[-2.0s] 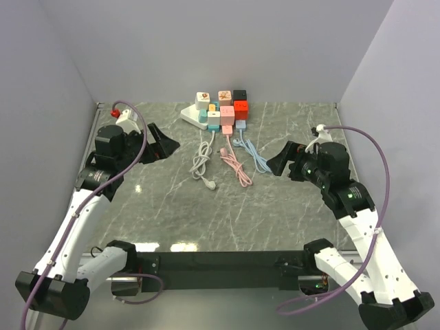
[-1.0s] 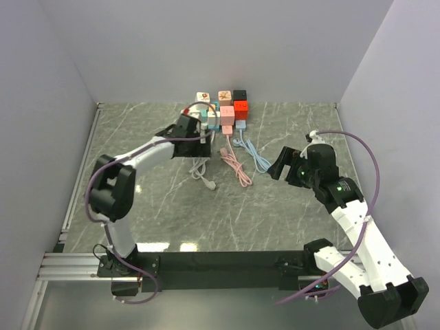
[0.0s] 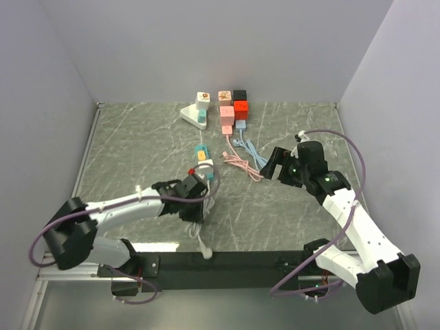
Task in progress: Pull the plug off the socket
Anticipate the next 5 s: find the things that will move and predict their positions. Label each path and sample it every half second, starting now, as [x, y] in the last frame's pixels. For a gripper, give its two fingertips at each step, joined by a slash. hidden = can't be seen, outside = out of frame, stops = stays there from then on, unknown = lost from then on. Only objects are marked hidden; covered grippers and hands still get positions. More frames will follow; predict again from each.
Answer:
teal power strip: [203, 162] [203, 180] [203, 183] [203, 183] [203, 183] [204, 190] [201, 192] stops
small yellow plug: [201, 156] [199, 173] [199, 175] [200, 175] [201, 176] [201, 184] [195, 189] hidden [330, 187] [328, 189] hidden
white plug adapter: [206, 166] [204, 185] [203, 188] [204, 188] [205, 188] [208, 193] [206, 197] stops
robot's left gripper: [200, 221]/[202, 222] [182, 232]/[205, 232] [164, 177]/[185, 165] [151, 178]/[169, 164] [151, 182]/[169, 169] [163, 183]/[179, 170] [174, 189]/[187, 175] stops
robot's right gripper: [261, 171]/[281, 177] [239, 184]/[259, 185] [217, 172]/[239, 170] [192, 167]/[214, 162] [198, 178]/[207, 175] [200, 186]/[206, 184] [196, 183]/[201, 183] [299, 157]/[306, 161] [331, 186]/[337, 190] [312, 165]/[330, 177] [216, 179]/[237, 174]

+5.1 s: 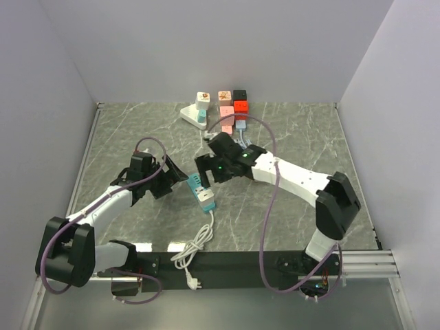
teal power strip: [201, 192] [201, 192] [199, 193] [200, 193] [201, 191] [201, 190] [199, 191] [198, 192] [198, 192] [178, 178] [137, 153]
white plug adapter: [206, 197] [206, 197] [204, 198] [203, 198] hidden hidden hidden [319, 169] [312, 172] [311, 172] hidden
robot's left gripper: [172, 189]/[187, 177] [171, 190]/[187, 177] [178, 189]/[187, 181] [198, 184]/[198, 184] [203, 187]/[203, 187] [202, 186]/[202, 186] [196, 184]/[196, 184] [187, 180]/[199, 173] [186, 191]/[205, 184] [186, 187]/[196, 183] [123, 151]/[132, 146]
robot's right gripper: [203, 184]/[223, 176] [194, 196]/[214, 185] [195, 199]/[208, 192] [194, 198]/[208, 192] [197, 193]/[211, 188] [283, 147]/[298, 152] [327, 158]/[338, 165] [320, 162]/[334, 171] [311, 139]/[330, 152] [281, 146]/[302, 156] [267, 161]/[289, 169]

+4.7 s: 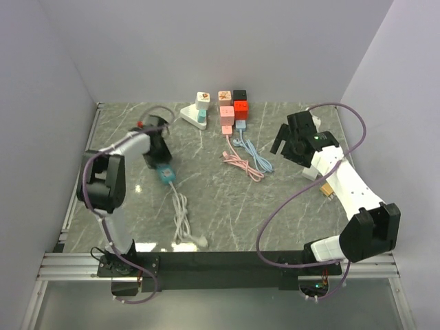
teal power strip: [161, 166] [115, 142] [107, 137] stops
pink power strip: [226, 117] [226, 117] [226, 117] [226, 117] [226, 117] [226, 124] [224, 164] [223, 186] stops
patterned peach cube plug: [225, 98] [225, 98] [225, 98] [225, 98] [225, 98] [225, 104] [224, 143] [223, 164] stops
pink cube plug: [227, 115] [227, 115] [227, 115] [227, 115] [227, 115] [227, 122] [224, 164] [223, 186] stops
robot's left gripper: [157, 167]/[167, 163] [104, 142]/[113, 136] [101, 143]/[118, 133] [108, 134]/[126, 119] [135, 165]/[153, 152] [134, 164]/[152, 151] [134, 169]/[152, 156] [137, 172]/[155, 160] [148, 181]/[164, 169] [161, 181]/[177, 170] [169, 183]/[185, 172]
robot's right gripper: [275, 153]/[298, 162] [260, 163]/[282, 170] [247, 151]/[269, 155] [225, 156]/[244, 155] [224, 160]/[235, 159] [223, 170]/[224, 170] [217, 241]/[218, 240] [204, 190]/[226, 187] [213, 158]/[235, 159] [216, 163]/[231, 163] [217, 170]/[232, 170]

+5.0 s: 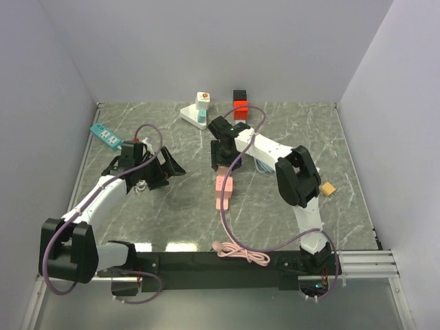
pink power strip: [223, 186] [213, 187] [212, 187] [209, 188] [211, 187] [214, 188] [213, 183] [201, 187] [198, 182] stops
patterned peach cube plug: [224, 164] [217, 165] [217, 165] [216, 166] [219, 167] [223, 168] [228, 162] [246, 164] [304, 155] [319, 157] hidden
pink cube plug: [224, 186] [221, 189] [221, 189] [218, 190] [220, 191] [223, 192] [222, 186] [211, 189] [208, 184] stops
robot's left gripper: [169, 182]/[185, 172] [185, 190]/[202, 182] [196, 187]/[212, 179] [207, 182]/[213, 180] [212, 177]/[216, 175] [214, 181]/[219, 180] [218, 176]/[222, 175] [200, 184]/[205, 181] [197, 176]/[202, 173] stops
robot's right gripper: [217, 170]/[232, 170] [208, 169]/[221, 171] [207, 168]/[219, 171] [204, 169]/[216, 173] [211, 164]/[223, 167] [214, 168]/[227, 173] [218, 164]/[230, 168] [245, 146]/[258, 152] [312, 148]/[324, 156] [316, 154]/[328, 164] [287, 133]/[305, 145]

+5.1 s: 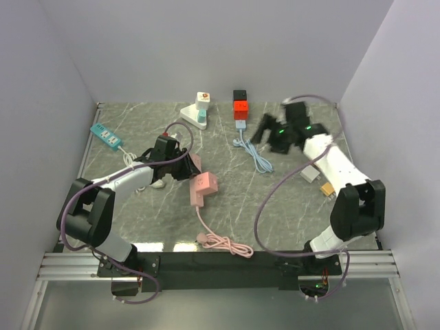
pink power strip: [196, 181] [198, 180] [198, 180] [198, 181] [207, 173] [202, 175] [189, 176] [157, 160] [124, 149] [115, 146] [113, 147]
patterned peach cube plug: hidden [319, 158] [319, 158] [319, 158] [319, 158] hidden [319, 158] hidden hidden hidden [327, 150]
pink cube plug: [206, 183] [208, 182] [208, 182] [208, 183] [218, 175] [242, 159] [282, 152] [308, 155] [315, 159] [317, 162] [318, 163]
robot's left gripper: [195, 175]/[200, 173] [198, 174]/[202, 172] [197, 173]/[202, 171] [197, 175]/[202, 173] [204, 168]/[208, 165] [205, 165]/[209, 162] [187, 172]/[192, 169] [124, 140]/[130, 136] [111, 142]/[116, 138] [107, 145]/[122, 132] [135, 144]/[152, 131]
robot's right gripper: [252, 142]/[270, 150] [207, 178]/[221, 180] [200, 182]/[217, 183] [199, 184]/[210, 187] [213, 174]/[223, 177] [226, 165]/[237, 167] [279, 149]/[294, 155] [312, 156]/[324, 166] [314, 154]/[325, 163] [313, 159]/[325, 168] [308, 138]/[325, 150]

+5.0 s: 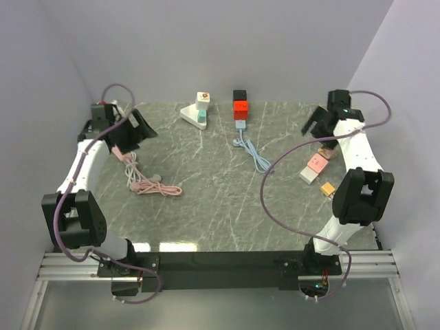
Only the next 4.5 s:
light blue power strip: [241, 114] [241, 114] [241, 115] [235, 142] [222, 189] [221, 193] [221, 193] [218, 194] [212, 196] [211, 189]
black cube plug: [239, 96] [239, 96] [240, 97] [236, 124] [226, 167] [222, 173] [222, 173] [220, 174] [215, 176] [216, 169]
red cube plug: [241, 110] [241, 110] [242, 111] [236, 139] [224, 184] [221, 192] [221, 192] [221, 193] [220, 195] [218, 187]
robot's left gripper: [139, 146]/[156, 134] [159, 162]/[175, 151] [158, 169]/[175, 158] [159, 174]/[176, 163] [162, 182]/[177, 170] [161, 181]/[177, 170] [161, 181]/[177, 170] [164, 183]/[179, 172] [183, 181]/[198, 172] [188, 189]/[204, 181]
robot's right gripper: [303, 135]/[321, 147] [247, 152]/[262, 153] [247, 153]/[256, 153] [242, 179]/[244, 179] [220, 247]/[238, 239] [210, 167]/[234, 168] [215, 175]/[236, 176] [217, 175]/[232, 177] [209, 177]/[221, 178] [211, 168]/[222, 172]

